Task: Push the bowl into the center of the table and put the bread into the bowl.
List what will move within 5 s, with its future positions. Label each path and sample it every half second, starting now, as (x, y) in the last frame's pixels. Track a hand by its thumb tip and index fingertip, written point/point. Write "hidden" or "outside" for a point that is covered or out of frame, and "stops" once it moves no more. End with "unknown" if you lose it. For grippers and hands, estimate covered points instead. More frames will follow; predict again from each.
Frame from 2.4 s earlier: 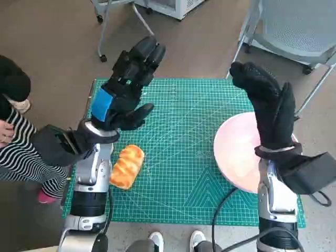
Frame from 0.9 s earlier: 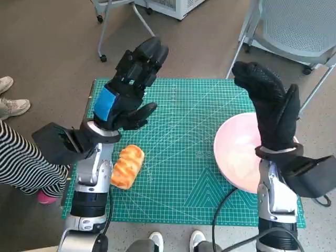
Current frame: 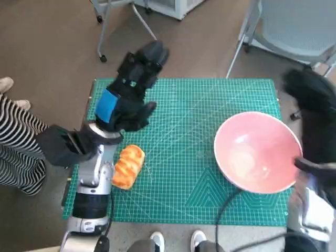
pink bowl: (257, 153) (257, 153) (257, 153) (253, 150) (245, 144) (224, 142) (214, 143) (202, 143) (194, 139) (192, 137) (192, 137)
left robot hand: (155, 104)/(159, 43) (152, 106)/(157, 45) (152, 107)/(155, 46) (150, 109)/(152, 47) (147, 110)/(147, 47) (144, 111)/(142, 46) (141, 112)/(139, 49) stops
right robot hand: (334, 97)/(288, 75) outside (335, 147)/(330, 130) (326, 141)/(311, 126) (308, 130)/(281, 120) (283, 120)/(252, 112) (271, 116)/(240, 109) (256, 110)/(226, 106) (250, 102)/(220, 99) (259, 92)/(226, 88) (278, 81)/(236, 68)
human hand: outside (29, 54)/(30, 61) (28, 68)/(28, 77) (20, 80)/(20, 90) (9, 84)/(8, 93) (8, 86)/(5, 95) (9, 83)/(7, 91) (6, 79)/(3, 84) (5, 79)/(4, 84) outside outside

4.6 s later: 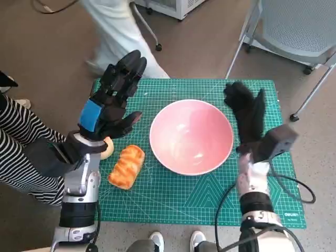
left robot hand: (141, 113)/(138, 51) (140, 113)/(138, 51) (125, 124)/(136, 67) (110, 135)/(135, 82) (104, 145)/(137, 109) (98, 154)/(139, 136) (98, 163)/(141, 155) (102, 168)/(143, 164) (106, 169)/(146, 167) (110, 170)/(148, 170) (115, 169)/(148, 170)
right robot hand: (262, 90)/(228, 86) (282, 78)/(238, 64) (288, 81)/(237, 64) (293, 85)/(235, 64) (297, 85)/(238, 64) (301, 86)/(241, 65) (303, 88)/(244, 67) (306, 91)/(247, 68) (307, 94)/(249, 70) (309, 96)/(251, 72) (310, 98)/(251, 74)
human hand: outside outside outside outside outside outside outside (10, 54)/(15, 64) (16, 50)/(21, 61) (24, 46)/(28, 58) (24, 49)/(26, 60)

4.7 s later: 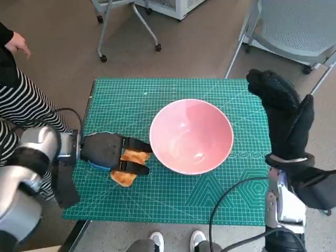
long ridged bread loaf: (130, 166) (131, 165) (122, 161) (109, 156) (111, 138) (133, 117) (168, 111) (192, 114) (195, 123) (194, 137) (193, 145)
left robot hand: (112, 170)/(149, 171) (117, 169)/(147, 170) (107, 165)/(137, 166) (95, 160)/(124, 161) (95, 143)/(128, 140) (114, 123)/(152, 118) (149, 118)/(188, 113) (175, 124)/(214, 117) (178, 130)/(217, 117) (174, 134)/(216, 107) (158, 138)/(201, 101)
right robot hand: (310, 96)/(251, 72) (310, 99)/(251, 75) (310, 100)/(252, 76) (310, 101)/(252, 77) (311, 101)/(253, 77) (314, 100)/(254, 76) (315, 101)/(255, 77) (314, 103)/(254, 78) (317, 102)/(256, 78) stops
human hand: (25, 45)/(29, 58) (23, 51)/(24, 62) (16, 58)/(17, 67) (8, 65)/(8, 72) outside outside outside outside outside outside (19, 64)/(17, 72)

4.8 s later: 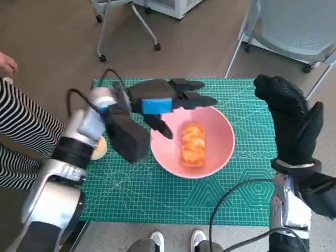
round bread bun: (94, 145) (94, 145) (94, 145) (94, 145) (94, 145) (94, 145) (95, 144) (95, 141) (108, 126) (131, 103) (180, 108)
left robot hand: (171, 137)/(216, 101) (139, 140)/(178, 99) (106, 144)/(140, 98) (80, 148)/(109, 98) (78, 153)/(107, 108) (86, 161)/(112, 123) (91, 160)/(114, 128) (91, 155)/(114, 133) (105, 141)/(127, 123) (130, 121)/(149, 103) (176, 125)/(199, 112)
right robot hand: (319, 103)/(258, 78) (317, 101)/(256, 78) (315, 100)/(255, 77) (313, 98)/(253, 77) (312, 98)/(252, 77) (314, 97)/(253, 76) (315, 98)/(254, 76) (317, 100)/(255, 78) (318, 100)/(256, 78) (318, 99)/(257, 77) (315, 98)/(254, 76)
human hand: (16, 66)/(14, 74) (23, 61)/(22, 69) (30, 57)/(31, 64) (35, 53)/(36, 60) (32, 53)/(33, 60) (34, 53)/(34, 61) (34, 54)/(35, 62) (33, 57)/(34, 65) (34, 57)/(34, 65) (36, 56)/(36, 64) (32, 57)/(33, 65)

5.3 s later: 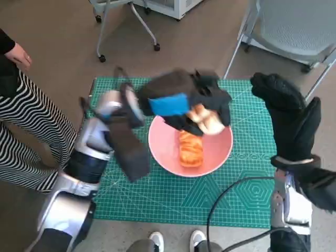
round bread bun: (206, 119) (206, 129) (207, 136) (210, 141) (211, 144) stops
left robot hand: (202, 133)/(228, 123) (200, 144)/(234, 126) (191, 139)/(228, 108) (179, 124)/(215, 76) (168, 113)/(201, 54) (158, 108)/(183, 43) (149, 104)/(166, 33) (149, 105)/(164, 32) (156, 109)/(170, 36) (154, 109)/(167, 35) (152, 110)/(165, 35)
right robot hand: (317, 98)/(255, 76) (321, 101)/(259, 78) (323, 100)/(260, 76) (324, 96)/(260, 72) (324, 91)/(259, 67) (321, 83)/(255, 60) (318, 76)/(251, 52) (316, 75)/(250, 51) (313, 80)/(251, 55) (313, 83)/(253, 58) (311, 83)/(252, 58)
human hand: (29, 58)/(30, 67) (31, 56)/(31, 64) (32, 56)/(32, 64) (33, 56)/(33, 65) (33, 59)/(32, 69) (31, 68)/(30, 78) (29, 76)/(28, 86) outside outside outside outside

